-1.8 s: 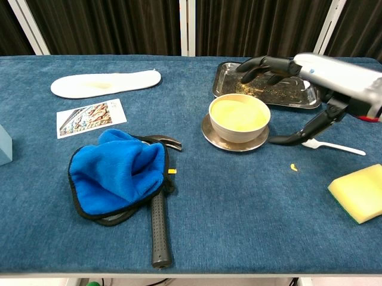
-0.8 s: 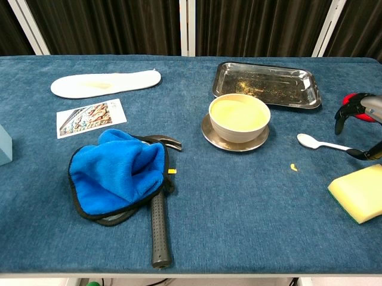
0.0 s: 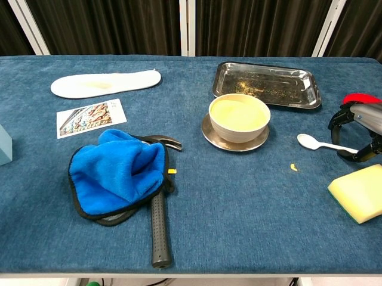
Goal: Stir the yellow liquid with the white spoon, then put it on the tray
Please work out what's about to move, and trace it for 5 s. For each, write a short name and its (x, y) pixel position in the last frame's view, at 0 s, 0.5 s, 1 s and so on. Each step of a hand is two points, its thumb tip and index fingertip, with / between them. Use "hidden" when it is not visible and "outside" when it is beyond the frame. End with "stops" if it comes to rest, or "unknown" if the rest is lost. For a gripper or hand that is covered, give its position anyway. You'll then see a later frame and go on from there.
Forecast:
white plastic spoon: (325, 145) (330, 137) (331, 96) (266, 92) (248, 104) (247, 107) (247, 107) (246, 107) (245, 107) (245, 104) (245, 94)
five-fingered robot hand: (338, 152)/(336, 144) (342, 140)/(339, 134) (344, 98)/(341, 92) (279, 90)/(276, 85) (261, 100)/(253, 92) (270, 96)/(258, 83) (262, 102)/(252, 92) (257, 105)/(249, 98) (255, 104)/(251, 100) (255, 101)/(251, 96) (253, 87)/(248, 84)

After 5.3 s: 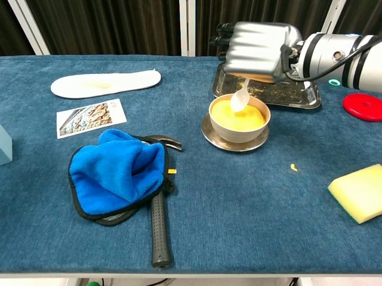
white plastic spoon: (245, 88) (244, 91) (243, 98) (255, 88) (254, 82) (247, 82) (240, 94) (250, 87) (250, 79) (239, 80) (235, 67)
five-fingered robot hand: (250, 77)/(245, 74) (249, 81)/(244, 77) (249, 91)/(245, 86) (263, 83)/(257, 78) (260, 73)/(254, 69) (250, 72)/(244, 69) (245, 85)/(239, 82) (259, 79)/(254, 75) (259, 73)/(254, 69) (242, 72)/(235, 69) (238, 60)/(232, 57)

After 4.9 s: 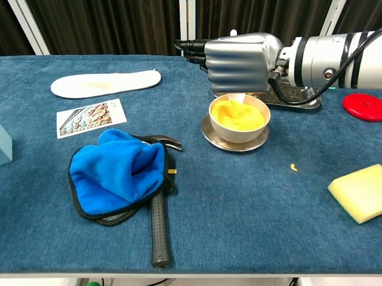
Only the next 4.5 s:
white plastic spoon: (235, 69) (235, 62) (238, 65) (238, 69) (244, 63) (247, 67) (261, 59) (274, 67) (270, 87) (268, 95)
five-fingered robot hand: (238, 61)/(232, 58) (238, 54)/(232, 51) (242, 58)/(236, 55) (242, 61)/(236, 58) (249, 55)/(243, 52) (254, 61)/(249, 57) (273, 56)/(269, 50) (286, 67)/(284, 61) (284, 92)/(280, 83) (282, 92)/(273, 76)

